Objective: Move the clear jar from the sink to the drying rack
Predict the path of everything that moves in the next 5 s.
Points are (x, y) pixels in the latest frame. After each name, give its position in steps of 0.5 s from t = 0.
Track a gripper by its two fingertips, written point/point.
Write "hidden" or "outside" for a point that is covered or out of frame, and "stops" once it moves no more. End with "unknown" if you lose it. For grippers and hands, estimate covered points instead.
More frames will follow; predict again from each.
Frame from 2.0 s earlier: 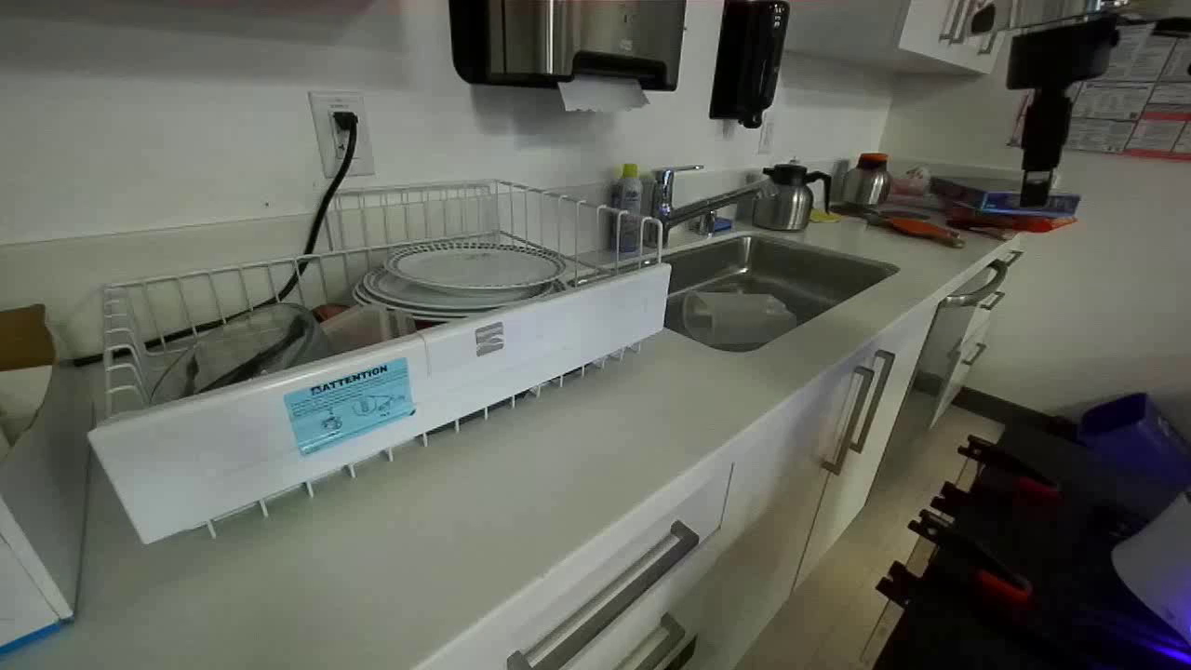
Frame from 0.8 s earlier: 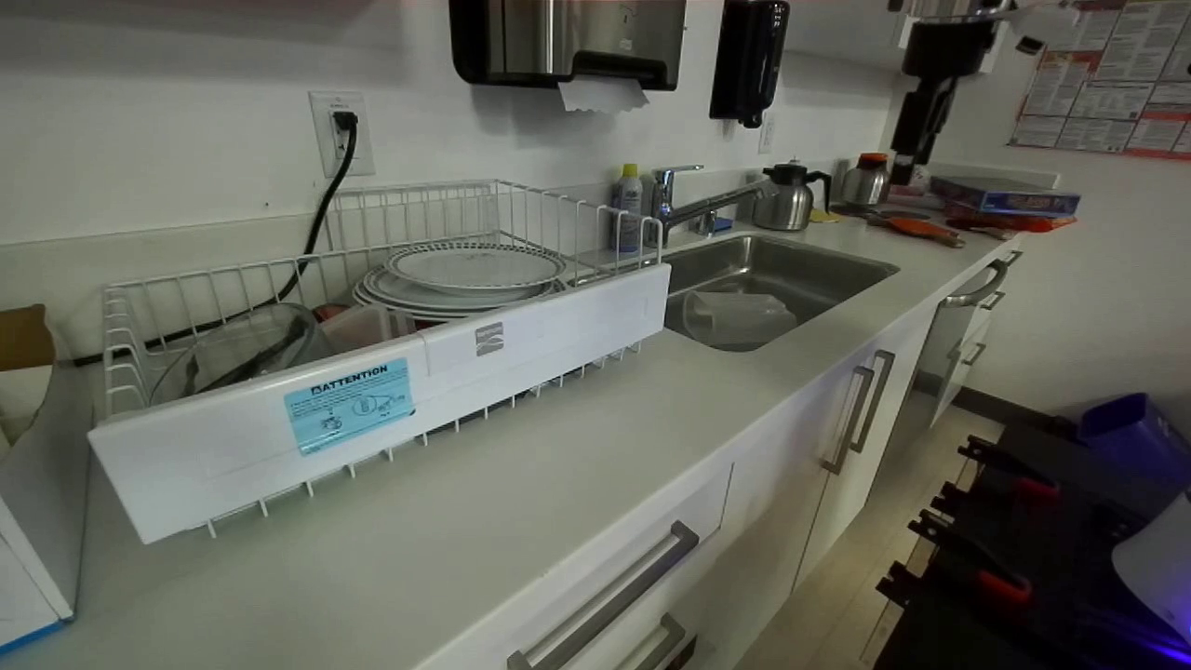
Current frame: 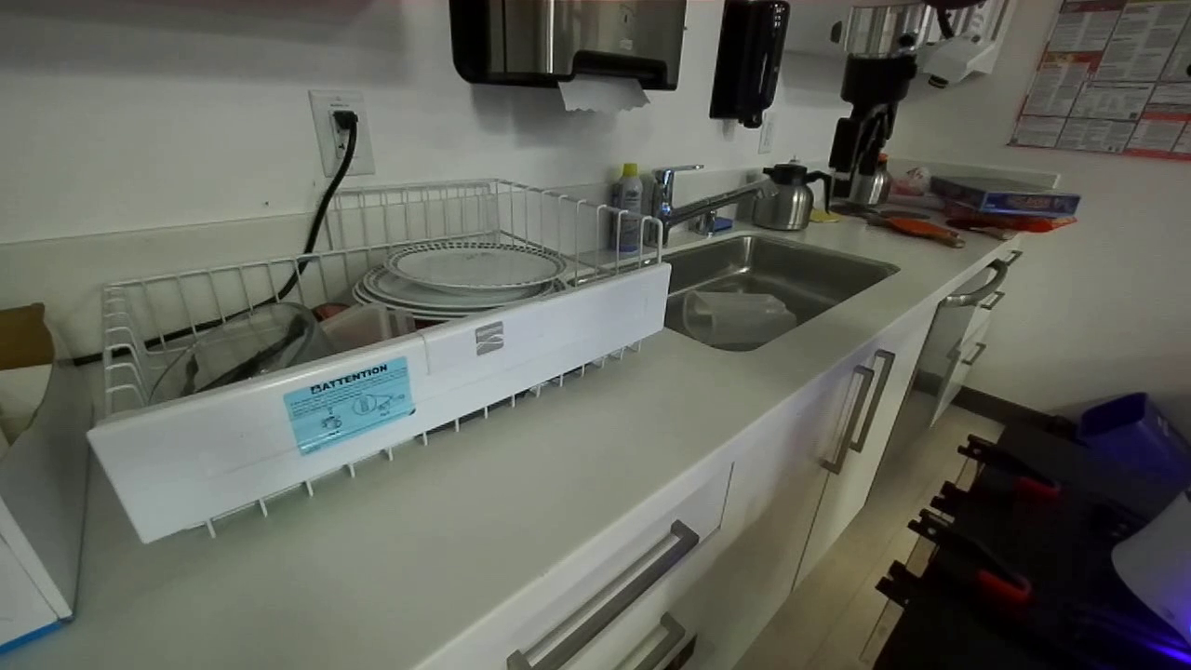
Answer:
gripper: (863, 174)/(841, 195) (821, 193)/(785, 211) (785, 214)/(748, 241) (773, 228)/(740, 259) (760, 248)/(728, 278) (742, 267)/(707, 291) (737, 278)/(699, 297) (737, 293)/(700, 312) (736, 297)/(699, 317) (730, 310)/(703, 326) (729, 304)/(720, 309)

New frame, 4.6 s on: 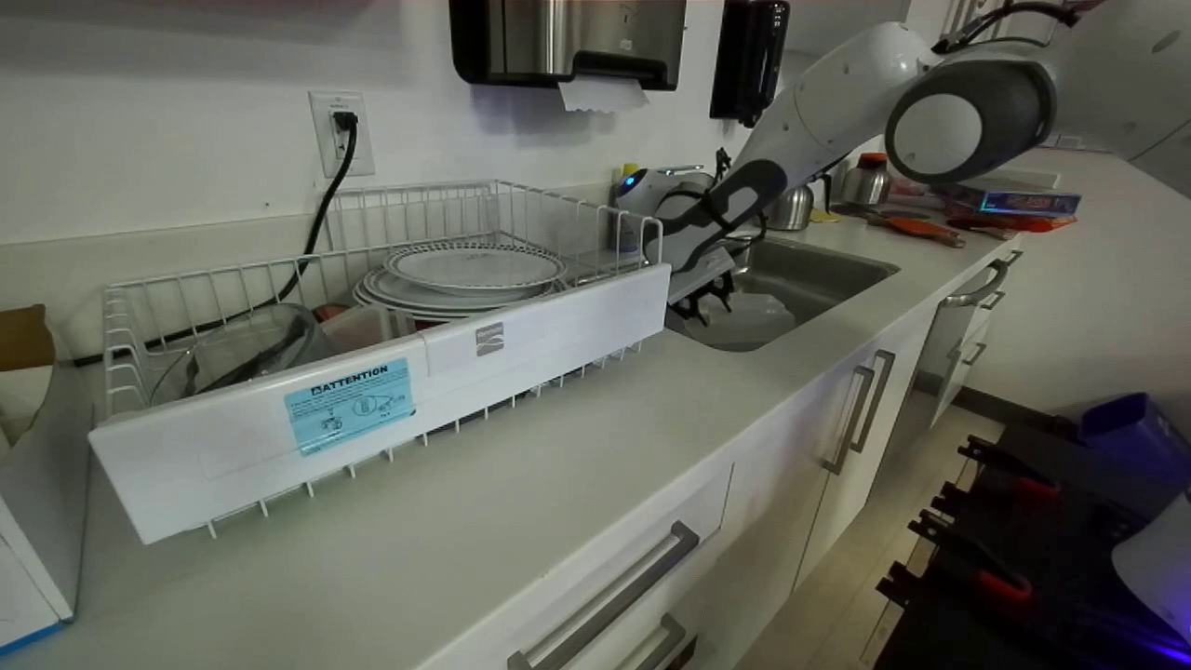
clear plastic jar: (737, 320) (729, 307) (721, 294) (713, 277) (711, 248) (716, 228) (715, 205) (706, 185) (681, 149) (639, 126) (609, 123)
gripper: (729, 309)/(706, 323) (731, 300)/(725, 304) (730, 284)/(727, 286) (737, 258)/(734, 260) (743, 231)/(739, 232) (759, 215)/(756, 216) (753, 187)/(751, 188) (760, 186)/(757, 187) (730, 139)/(728, 140) (689, 109)/(688, 111) (659, 92)/(659, 95)

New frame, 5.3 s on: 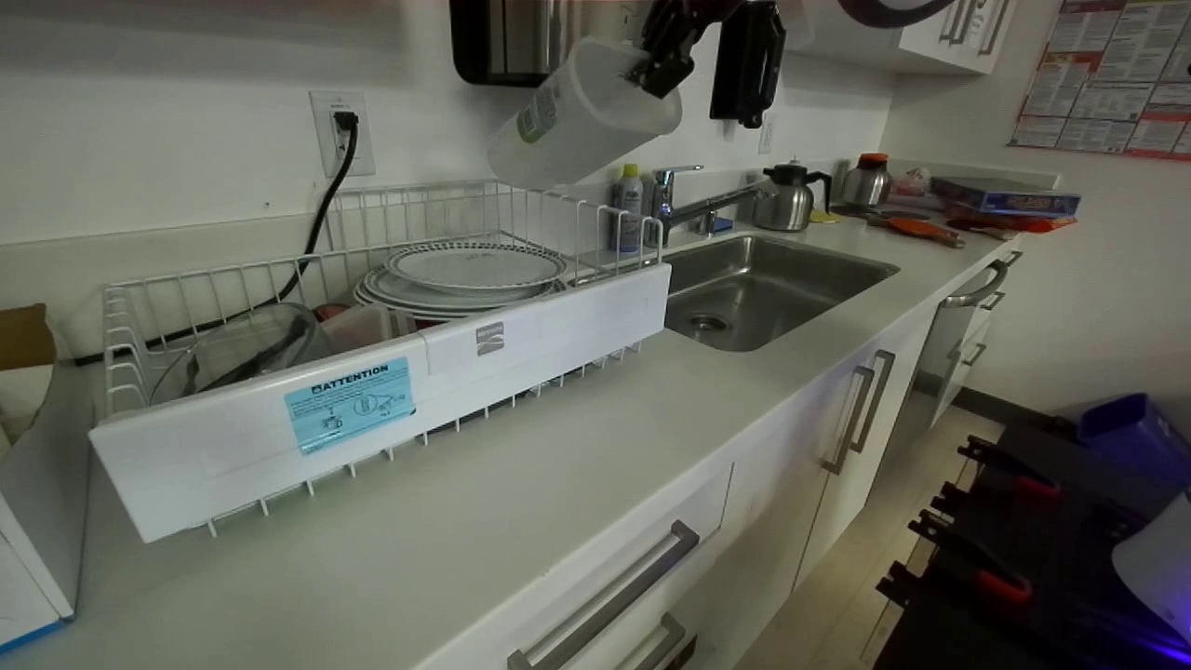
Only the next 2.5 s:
clear plastic jar: (584, 115) (547, 133) (521, 151) (497, 221) (497, 235) (499, 245)
gripper: (629, 80)/(630, 84) (591, 99)/(592, 103) (566, 118)/(566, 123) (547, 198)/(547, 201) (540, 199)/(541, 220) (542, 157)/(544, 204)

